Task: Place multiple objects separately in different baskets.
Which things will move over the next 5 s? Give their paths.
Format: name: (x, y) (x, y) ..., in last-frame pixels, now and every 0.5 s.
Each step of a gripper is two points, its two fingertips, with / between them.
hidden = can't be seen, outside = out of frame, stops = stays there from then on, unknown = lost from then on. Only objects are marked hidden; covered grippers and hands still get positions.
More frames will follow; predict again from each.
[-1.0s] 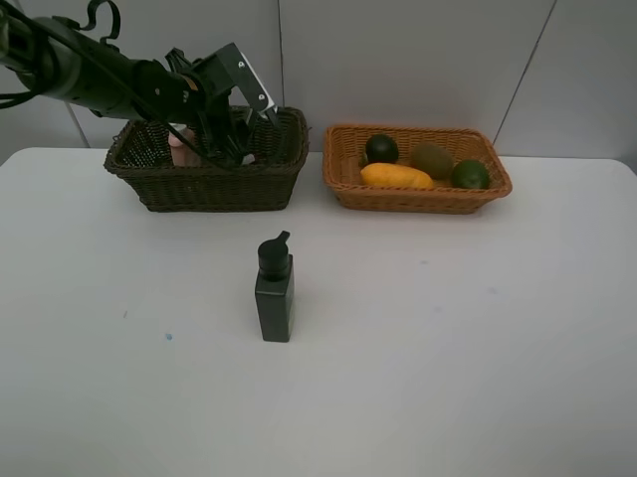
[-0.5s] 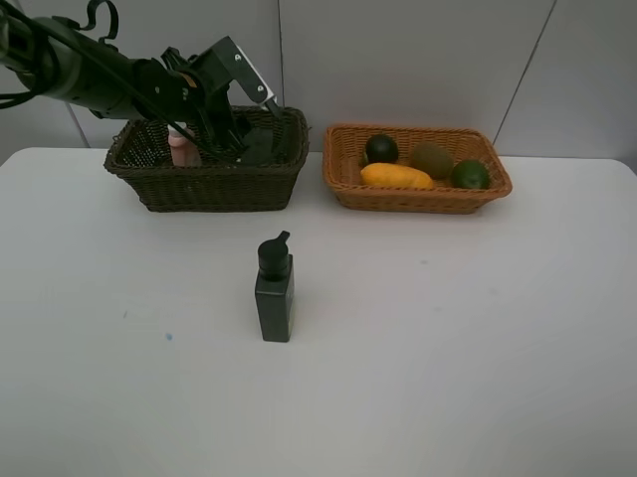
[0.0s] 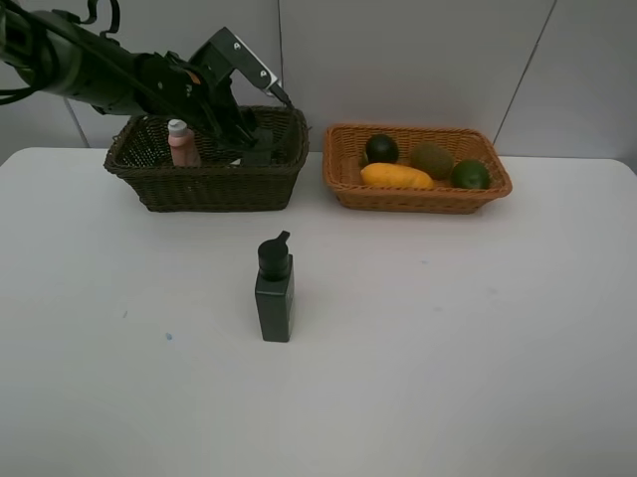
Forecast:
dark pump bottle: (275, 288) (275, 288) (275, 288) (275, 288) (275, 288) (275, 288) (274, 289) (272, 285) (269, 231) (244, 127) (218, 97)
black robot gripper: (240, 151)/(260, 135) (248, 112)/(275, 105) (253, 152)/(315, 163) (230, 203)/(305, 201) (231, 236)/(305, 236) (239, 263)/(306, 269) (249, 283)/(302, 291) (256, 279)/(292, 284) (250, 222)/(288, 227) (224, 113)/(263, 119) (201, 88)/(233, 97)

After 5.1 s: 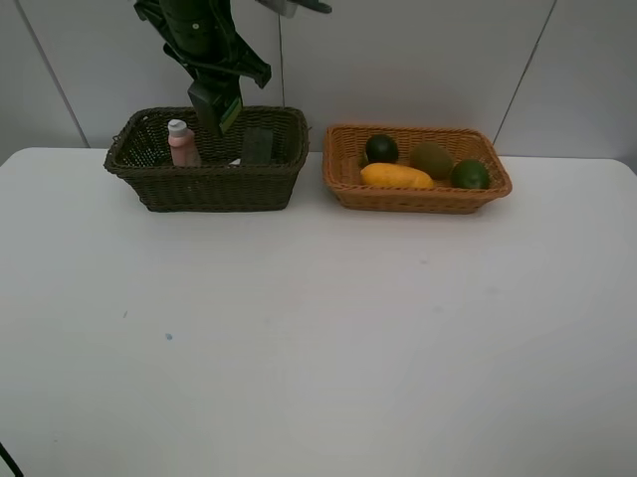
dark pump bottle: (212, 91) (215, 121) (223, 148) (227, 157) (232, 157) (249, 157) stops
dark rectangular block: (257, 151) (255, 151) (244, 155) (239, 156) (238, 154) (238, 148) stops
black robot gripper: (196, 83)/(227, 93) (199, 108)/(230, 120) (198, 105)/(241, 127) (196, 104)/(244, 130) (179, 86)/(235, 112) (121, 91)/(191, 116) (0, 174)/(66, 197) outside outside outside outside

